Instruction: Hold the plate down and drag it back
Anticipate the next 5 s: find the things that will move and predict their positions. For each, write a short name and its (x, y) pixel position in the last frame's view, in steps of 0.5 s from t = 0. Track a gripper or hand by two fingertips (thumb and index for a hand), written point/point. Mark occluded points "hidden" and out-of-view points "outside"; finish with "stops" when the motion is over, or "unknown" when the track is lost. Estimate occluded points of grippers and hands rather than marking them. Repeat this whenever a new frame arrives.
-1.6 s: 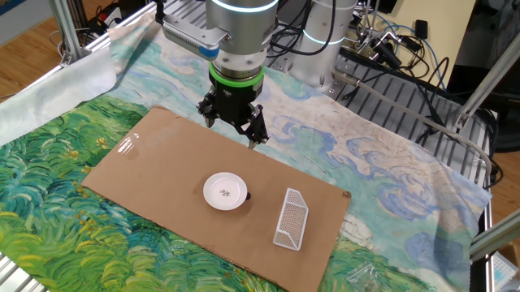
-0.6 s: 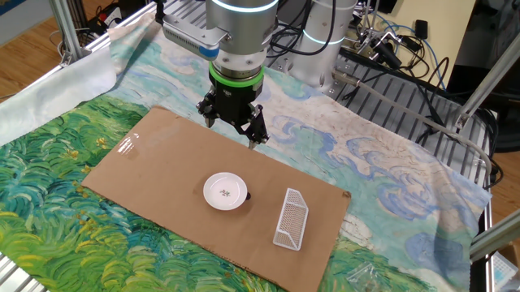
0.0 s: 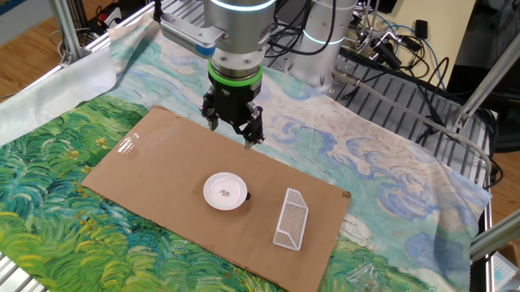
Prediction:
gripper: (252, 144)/(214, 124) (242, 143)/(224, 132) (237, 140)/(229, 136) stops

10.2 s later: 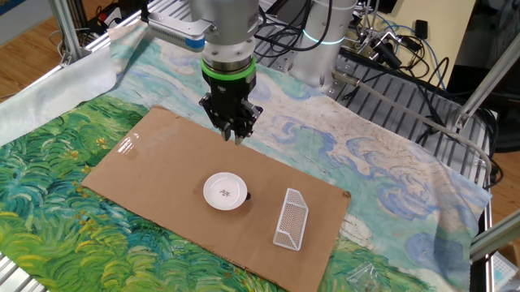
gripper: (238, 140)/(230, 137) (239, 140)/(230, 137) (239, 139)/(231, 136) (239, 140)/(231, 136) (239, 140)/(230, 137) (239, 140)/(231, 137) (239, 140)/(231, 137) (240, 140)/(232, 137) (247, 139)/(238, 136) (252, 137)/(246, 135) (254, 135)/(254, 135)

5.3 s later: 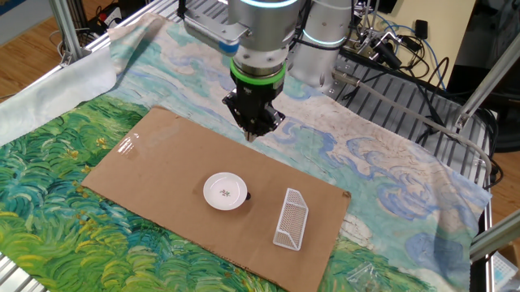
small white plate: (225, 191) (225, 191) (230, 193) (257, 204) (279, 216) (279, 217) (280, 218) (276, 217) stops
human hand: outside outside (190, 226)/(207, 217) (226, 222)/(253, 217) (250, 230)/(274, 229) (257, 229)/(284, 224) (266, 227)/(297, 218) (264, 231)/(287, 221) (263, 230)/(281, 213) (244, 229)/(274, 215) (195, 243)/(227, 227)
gripper: (252, 136)/(252, 136) (252, 136)/(252, 136) (249, 143)/(249, 143) (249, 142)/(249, 142) (249, 141)/(249, 141) (248, 141)/(248, 141) (243, 141)/(243, 141) (238, 142)/(238, 142) stops

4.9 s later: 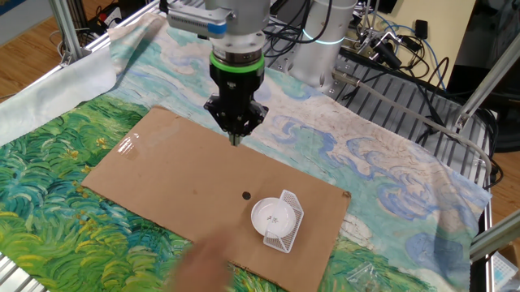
gripper: (238, 141)/(238, 141) (239, 141)/(239, 141) (244, 150)/(244, 150) (253, 161)/(253, 161) (257, 176)/(257, 176) (261, 188)/(261, 188) (265, 197)/(265, 197) stops

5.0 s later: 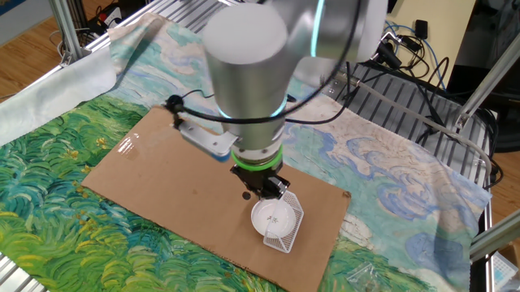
gripper: (265, 196)/(265, 196) (267, 205)/(267, 205) (266, 213)/(266, 213) (265, 215)/(265, 215) (266, 215)/(266, 215) (267, 213)/(267, 213) (267, 213)/(267, 213) (265, 212)/(265, 212) (263, 211)/(263, 211) (261, 210)/(261, 210) (255, 209)/(255, 209)

